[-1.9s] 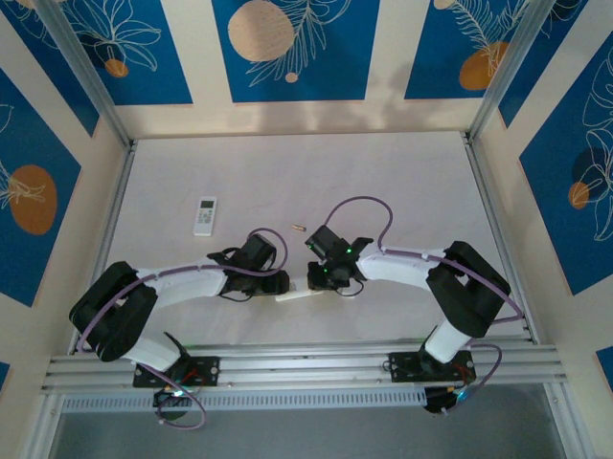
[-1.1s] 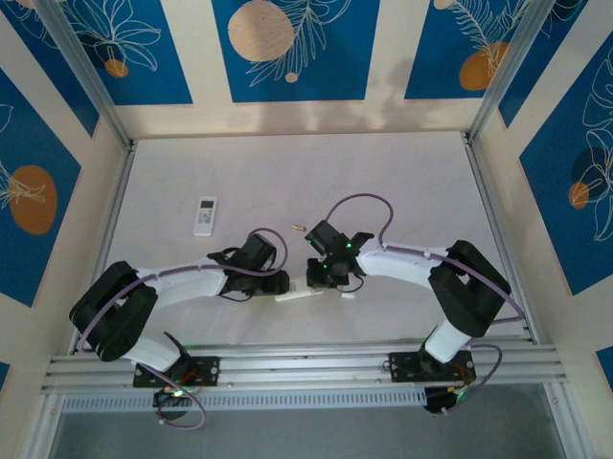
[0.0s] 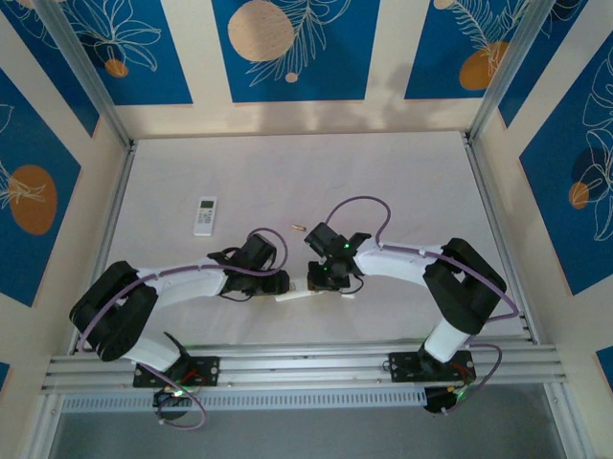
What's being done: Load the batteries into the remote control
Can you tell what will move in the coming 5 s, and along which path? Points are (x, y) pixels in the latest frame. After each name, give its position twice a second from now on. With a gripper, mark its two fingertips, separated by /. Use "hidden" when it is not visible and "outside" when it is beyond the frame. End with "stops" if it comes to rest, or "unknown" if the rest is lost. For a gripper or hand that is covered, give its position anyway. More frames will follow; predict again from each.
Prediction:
copper and black battery: (299, 228) (299, 228) (299, 228) (299, 228) (299, 228) hidden hidden hidden hidden (316, 284) hidden
robot's left gripper: (269, 283)/(287, 282) (269, 283)/(287, 282) (270, 283)/(287, 282) (270, 282)/(287, 281) (269, 282)/(287, 282) (256, 270)/(282, 268) (247, 271)/(274, 270) (246, 273)/(274, 272) (248, 270)/(280, 270) stops
robot's right gripper: (318, 283)/(324, 284) (319, 284)/(324, 284) (319, 281)/(322, 281) (319, 282)/(322, 282) (317, 261)/(327, 261) (296, 228)/(309, 223) (298, 227)/(309, 220) (309, 227)/(310, 227) (324, 267)/(324, 267) (323, 270)/(323, 270) (322, 275)/(326, 274)

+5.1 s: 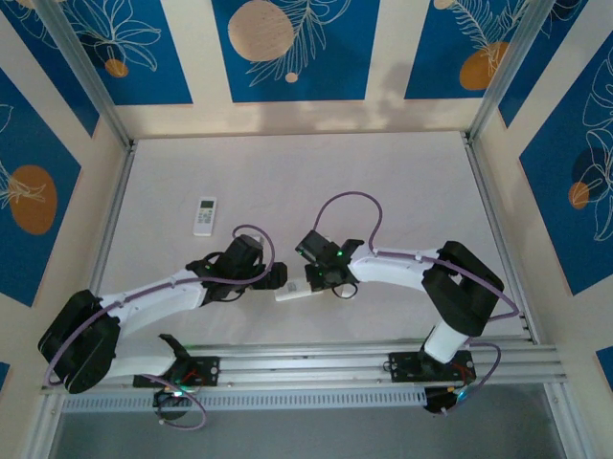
robot's left gripper: (251, 268)/(283, 268) (252, 269)/(283, 269) (252, 270)/(284, 269) (253, 269)/(284, 269) (253, 270)/(285, 269) (253, 270)/(285, 270) (253, 270)/(285, 270) (254, 270)/(285, 270) (256, 271)/(287, 270) (265, 280)/(291, 279) (267, 280)/(286, 279)

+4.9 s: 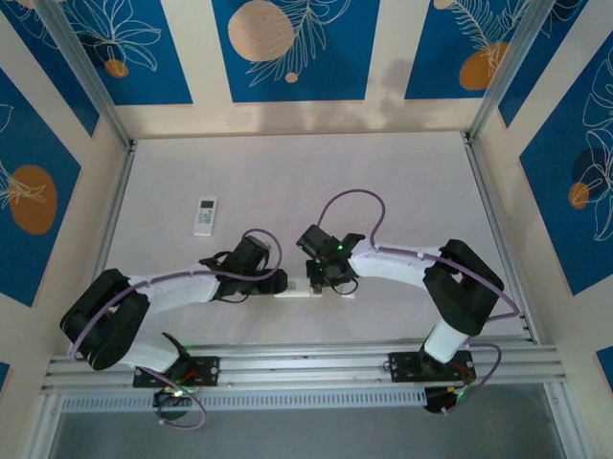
robot's left gripper: (267, 280)/(287, 279) (267, 280)/(287, 279) (267, 280)/(287, 279) (267, 280)/(287, 279) (267, 280)/(287, 278) (267, 280)/(287, 278) (267, 280)/(287, 278) (267, 279)/(289, 278) (261, 261)/(289, 266) (260, 261)/(287, 270) (260, 258)/(286, 270)
robot's right gripper: (321, 275)/(327, 275) (323, 278)/(326, 278) (323, 283)/(325, 283) (323, 283)/(325, 283) (321, 284)/(326, 284) (322, 281)/(326, 280) (321, 280)/(322, 280) (324, 266)/(334, 266) (350, 282)/(371, 260) (354, 300)/(365, 272) (353, 297)/(357, 280)

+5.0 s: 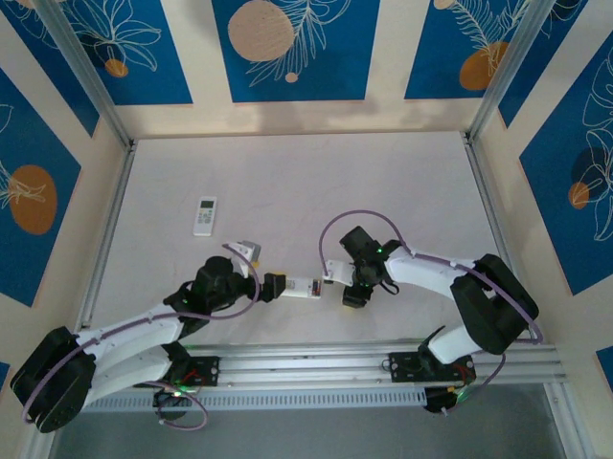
robot's left gripper: (260, 259)/(286, 270) (259, 258)/(285, 270) (257, 259)/(283, 269) (255, 259)/(282, 269) (252, 261)/(280, 270) (257, 265)/(283, 265) (265, 267)/(285, 265) (267, 268)/(284, 266) (279, 267)/(292, 266) (255, 265)/(278, 259) (274, 280)/(285, 278)
robot's right gripper: (353, 297)/(357, 280) (334, 288)/(336, 271) (321, 290)/(322, 273) (319, 295)/(322, 277) (315, 293)/(321, 271) (320, 269)/(337, 268) (320, 286)/(335, 287) (317, 292)/(330, 292) (314, 291)/(327, 292) (318, 269)/(340, 264) (321, 283)/(331, 284)

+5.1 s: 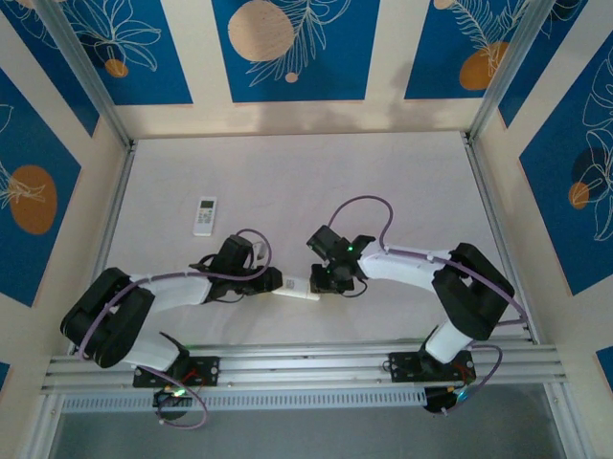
robot's left gripper: (275, 280)/(285, 278) (277, 281)/(285, 280) (277, 280)/(289, 278) (260, 264)/(280, 260) (274, 276)/(286, 274) (278, 276)/(287, 276) (281, 276)/(288, 276) (285, 275)/(293, 275) (289, 272)/(299, 272) stops
robot's right gripper: (321, 285)/(329, 286) (321, 289)/(325, 289) (318, 287)/(325, 286) (314, 264)/(335, 256) (318, 285)/(328, 284) (319, 288)/(326, 287) (316, 287)/(323, 286) (301, 269)/(309, 269) (329, 284)/(344, 289) (330, 284)/(338, 287) (330, 286)/(336, 289)

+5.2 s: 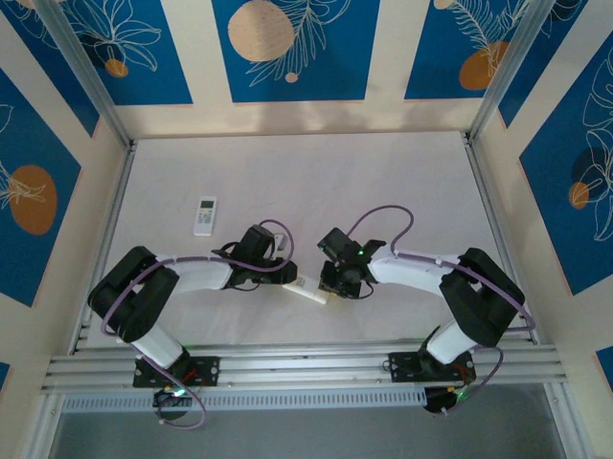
white remote control: (306, 288) (306, 287) (307, 286) (294, 282) (281, 278) (267, 273) (249, 244) (232, 215) (230, 212) (233, 216) (235, 218)
robot's left gripper: (291, 272)/(300, 273) (290, 270)/(303, 271) (263, 261)/(286, 259) (243, 264)/(267, 258) (255, 262)/(273, 252) (264, 256)/(266, 255) (248, 241)/(252, 240) (229, 197)/(234, 198) (232, 201)/(236, 203) (241, 200)/(271, 204) (184, 230)/(218, 232)
robot's right gripper: (329, 285)/(335, 287) (324, 283)/(337, 286) (314, 279)/(342, 261) (311, 294)/(325, 274) (296, 269)/(309, 260) (267, 271)/(281, 267) (271, 253)/(296, 250) (304, 251)/(331, 250) (325, 254)/(354, 255) (386, 226)/(416, 240) (399, 225)/(430, 231)

